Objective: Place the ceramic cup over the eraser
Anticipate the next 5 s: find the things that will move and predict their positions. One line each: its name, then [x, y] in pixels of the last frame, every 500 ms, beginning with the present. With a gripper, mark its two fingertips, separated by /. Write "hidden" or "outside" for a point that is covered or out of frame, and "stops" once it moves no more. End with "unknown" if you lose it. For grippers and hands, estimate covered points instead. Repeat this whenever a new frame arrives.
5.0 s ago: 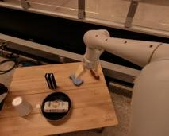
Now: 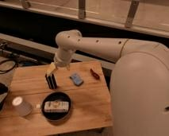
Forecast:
robot's right gripper: [50, 76]/[67, 71] [47, 77]/[64, 72] [43, 78]/[61, 72] [43, 78]/[61, 72] [33, 84]/[51, 77] [19, 92]/[38, 82] [19, 93]/[38, 83] [16, 95]/[35, 85] [15, 97]/[33, 86] [5, 104]/[24, 92] [5, 107]/[24, 94]

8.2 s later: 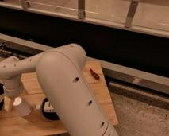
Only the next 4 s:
white ceramic cup: [22, 107] [22, 107] [21, 108] [21, 109] [21, 109] [20, 108] [20, 104] [27, 94] [32, 90]
robot's right gripper: [8, 112]/[26, 97] [7, 115]/[25, 99] [7, 116]/[25, 100] [9, 115]/[23, 102] [14, 111]/[19, 106] [14, 111]/[18, 106] [15, 102]/[16, 101] [25, 91]/[27, 89] [25, 91]/[33, 84]

